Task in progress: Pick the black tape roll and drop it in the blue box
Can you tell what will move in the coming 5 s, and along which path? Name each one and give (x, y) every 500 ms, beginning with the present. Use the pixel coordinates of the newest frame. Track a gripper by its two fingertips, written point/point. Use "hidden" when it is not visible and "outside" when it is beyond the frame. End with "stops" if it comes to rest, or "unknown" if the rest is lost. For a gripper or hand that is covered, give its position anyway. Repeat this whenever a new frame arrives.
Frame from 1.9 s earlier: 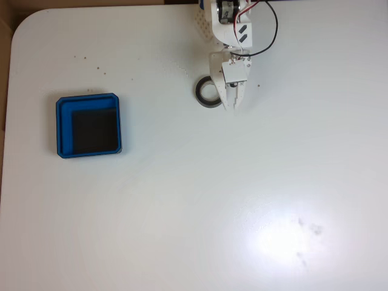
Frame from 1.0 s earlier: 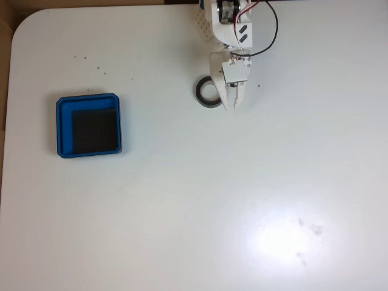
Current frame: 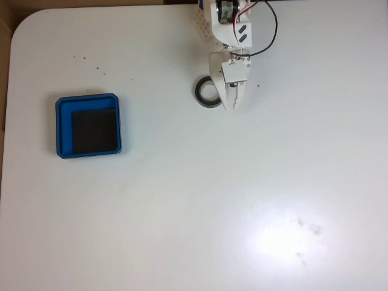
gripper: (237, 110)/(237, 110) (237, 110)/(237, 110) (220, 111)/(220, 111) (208, 110)/(208, 110) (210, 106)/(210, 106) (210, 106)/(210, 106) (224, 105)/(224, 105) (225, 86)/(225, 86) (225, 86)/(220, 91) (224, 92)/(218, 99) (224, 95)/(217, 102)

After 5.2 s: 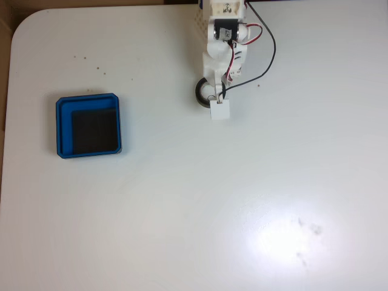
black tape roll: (210, 92) (210, 92) (210, 92) (210, 93) (210, 93) (206, 96) (190, 102) (135, 112) (107, 106) (91, 110) (91, 118)
gripper: (224, 93)/(217, 100) (224, 97)/(217, 105) (224, 103)/(217, 110) (224, 103)/(217, 110) (224, 103)/(222, 106) (225, 99)/(224, 99) (210, 108)/(210, 108) (148, 125)/(148, 125) (118, 117)/(117, 117) (105, 126)/(105, 126) (103, 132)/(103, 132)

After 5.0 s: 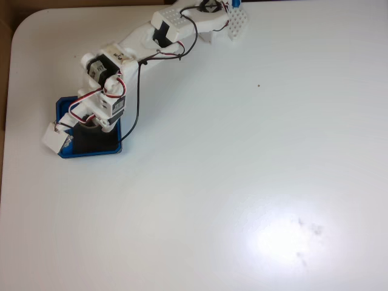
black tape roll: (91, 118) (88, 118) (85, 117) (90, 121) (95, 126) (98, 128) stops
gripper: (103, 132)/(103, 132) (101, 132)/(101, 132) (98, 131)/(97, 131) (94, 133)/(91, 133) (94, 134)/(81, 134) (83, 127)/(73, 126) (112, 124)/(102, 123) (227, 121)/(221, 121) (238, 114)/(233, 115) stops

